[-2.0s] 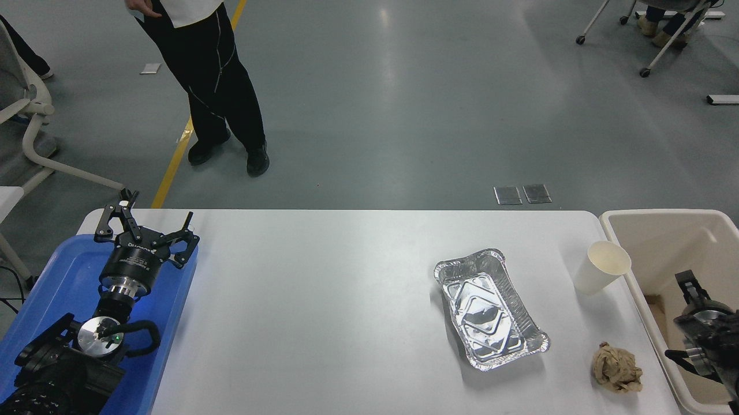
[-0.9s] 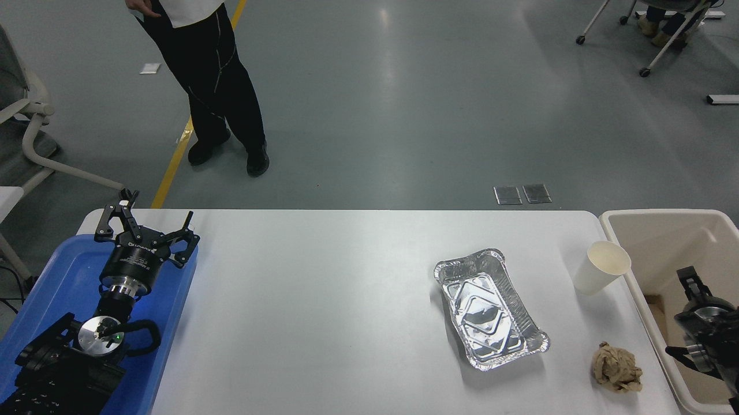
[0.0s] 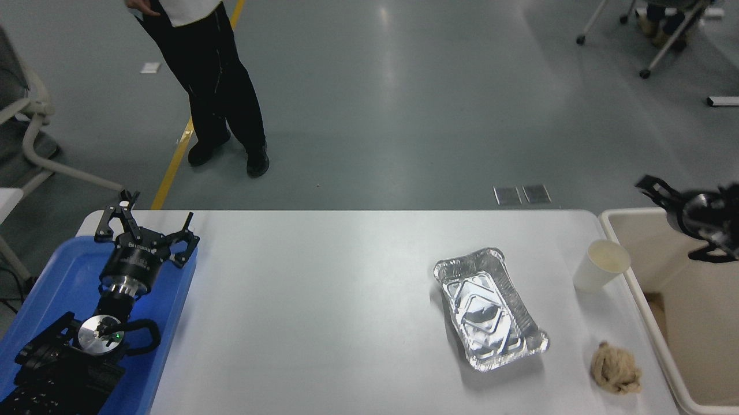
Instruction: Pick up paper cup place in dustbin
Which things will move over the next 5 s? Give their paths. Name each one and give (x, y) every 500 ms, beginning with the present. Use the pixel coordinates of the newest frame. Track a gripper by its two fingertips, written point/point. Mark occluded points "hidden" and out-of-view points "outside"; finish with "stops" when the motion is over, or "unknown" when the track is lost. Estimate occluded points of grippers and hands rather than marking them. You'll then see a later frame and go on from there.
white paper cup: (602, 267) (602, 267) (602, 267) (602, 267) (602, 267) (602, 267) (602, 267) (602, 267) (600, 267) (606, 262) (618, 241)
robot's right gripper: (652, 193)/(692, 224) (533, 186)/(583, 200) (495, 215)/(560, 221) (498, 218)/(568, 226) (508, 211)/(571, 223) (552, 210)/(605, 227) (593, 239)/(643, 258) (611, 259)/(660, 280) (627, 278)/(630, 279) (624, 274)/(624, 274) (631, 254)/(631, 254)

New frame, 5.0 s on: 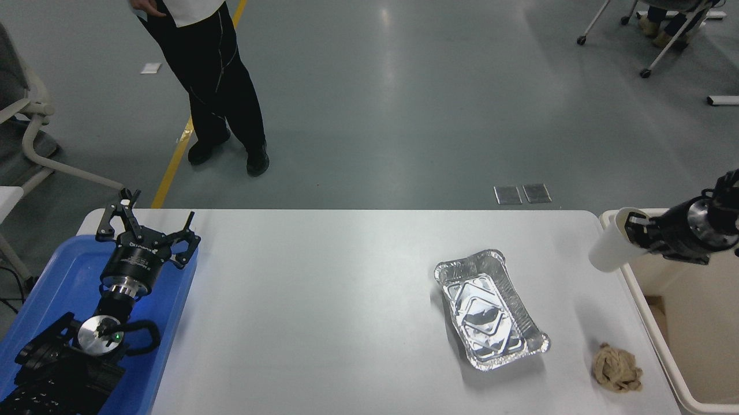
white paper cup: (619, 240) (642, 219) (642, 168) (643, 161) (652, 186) (687, 227) (704, 268) (707, 288) hidden hidden hidden
robot's right gripper: (634, 253)/(634, 253) (662, 243)/(662, 243) (662, 174)/(662, 174) (658, 165)/(658, 165) (669, 192)/(669, 192) (699, 235)/(699, 235) (723, 281)/(723, 281) (701, 288)/outside (682, 272)/(725, 307) (601, 230)/(652, 250) (547, 228)/(605, 240)

